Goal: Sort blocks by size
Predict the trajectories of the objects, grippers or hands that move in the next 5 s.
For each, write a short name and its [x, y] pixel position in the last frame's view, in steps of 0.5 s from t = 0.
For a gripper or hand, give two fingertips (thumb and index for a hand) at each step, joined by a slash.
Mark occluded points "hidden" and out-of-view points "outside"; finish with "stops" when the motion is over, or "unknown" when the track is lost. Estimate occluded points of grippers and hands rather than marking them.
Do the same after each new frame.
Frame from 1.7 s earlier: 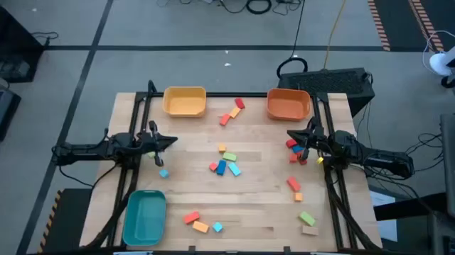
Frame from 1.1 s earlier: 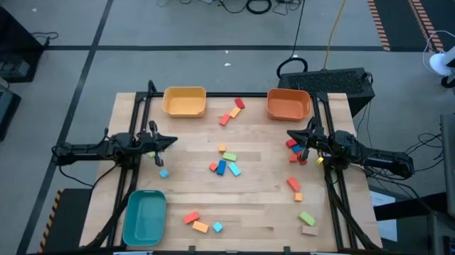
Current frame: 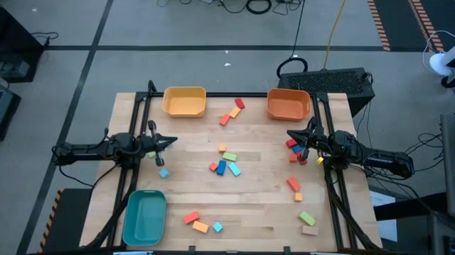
robot's left gripper: [178, 139]/[178, 139] [178, 138]/[178, 139] [177, 139]/[177, 139] [177, 138]/[177, 138] [180, 127]/[183, 134] [189, 124]/[193, 132] [203, 119]/[207, 127] stops
robot's right gripper: [287, 132]/[287, 132] [287, 131]/[287, 131] [290, 128]/[290, 128] [289, 130]/[290, 125] [284, 133]/[287, 127] [285, 131]/[289, 125] [285, 131]/[289, 125] [283, 144]/[284, 137] [286, 140]/[286, 133] [298, 145]/[297, 139] [295, 147]/[293, 139]

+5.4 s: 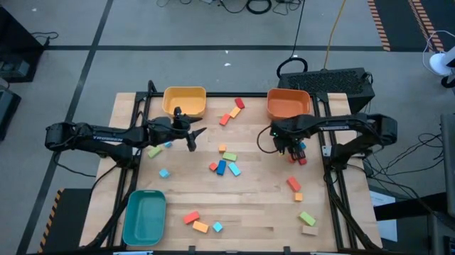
robot's right gripper: [291, 148]/[288, 139] [293, 143]/[291, 137] [292, 145]/[291, 139] [283, 142]/[283, 137] [273, 121]/[274, 117] [279, 104]/[282, 100] [282, 105]/[285, 102] [280, 110]/[284, 105] [282, 111]/[285, 106] [291, 109]/[293, 103] [291, 103]/[294, 97]

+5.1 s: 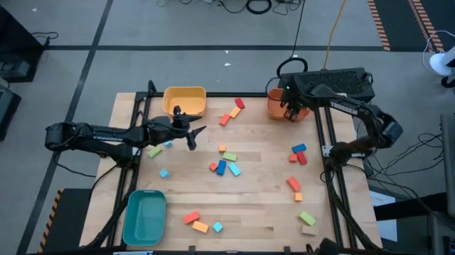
robot's left gripper: [203, 117]/[207, 126] [203, 117]/[207, 126] [203, 118]/[207, 127] [203, 119]/[207, 128] [207, 129]/[210, 137] [210, 130]/[212, 139] [210, 130]/[212, 139] [210, 130]/[212, 139] [210, 130]/[212, 139] [209, 129]/[212, 139] [208, 126]/[212, 135]
robot's right gripper: [292, 107]/[295, 101] [292, 138]/[296, 133] [292, 157]/[296, 152] [288, 175]/[294, 169] [288, 183]/[296, 175] [289, 185]/[297, 177] [291, 181]/[293, 177] [287, 178]/[289, 174] [286, 156]/[287, 151] [287, 133]/[288, 128] [288, 116]/[290, 112]

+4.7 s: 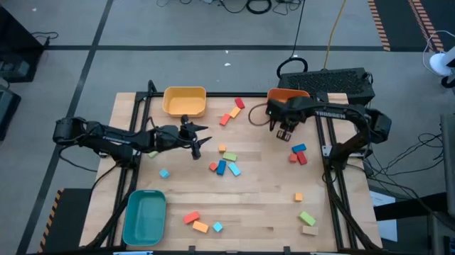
operator's hand: outside outside outside [321, 251]/[328, 246] [322, 248]/[328, 241] [323, 245]/[330, 237] [326, 248]/[334, 242] [326, 249]/[335, 243] [328, 251]/[337, 246] outside outside
robot's left gripper: [209, 128]/[212, 137] [208, 125]/[211, 134] [207, 125]/[211, 134] [207, 125]/[210, 134] [206, 122]/[210, 130] [205, 118]/[209, 127] stops
robot's right gripper: [288, 125]/[290, 121] [285, 109]/[288, 105] [287, 110]/[288, 106] [292, 112]/[292, 108] [291, 111]/[292, 106] [294, 108]/[295, 102] [294, 106]/[296, 100] [296, 106]/[297, 100] [294, 102]/[296, 96] [280, 106]/[282, 102] [291, 111]/[291, 109]

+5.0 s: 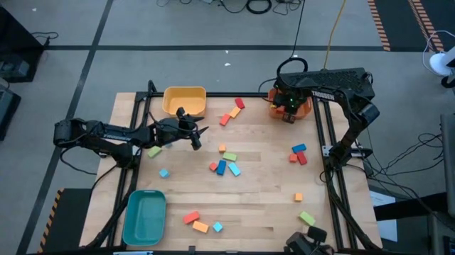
robot's right gripper: [291, 111]/[291, 109] [278, 108]/[278, 106] [284, 113]/[285, 111] [290, 111]/[291, 109] [282, 113]/[283, 111] [288, 107]/[289, 105] [292, 107]/[293, 105] [300, 108]/[301, 106] [298, 106]/[299, 104] [293, 105]/[294, 103] [296, 127]/[298, 125]

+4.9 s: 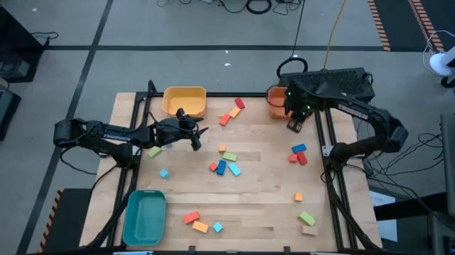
robot's left gripper: [204, 119]/[209, 128] [205, 118]/[209, 127] [206, 122]/[210, 131] [209, 130]/[212, 139] stops
robot's right gripper: [295, 120]/[296, 118] [301, 150]/[302, 148] [301, 181]/[302, 179] [296, 212]/[299, 206] [301, 219]/[307, 210] [302, 221]/[308, 209] [301, 216]/[304, 210] [302, 219]/[309, 211] [302, 224]/[309, 215] [306, 217]/[310, 212] [297, 204]/[299, 198]

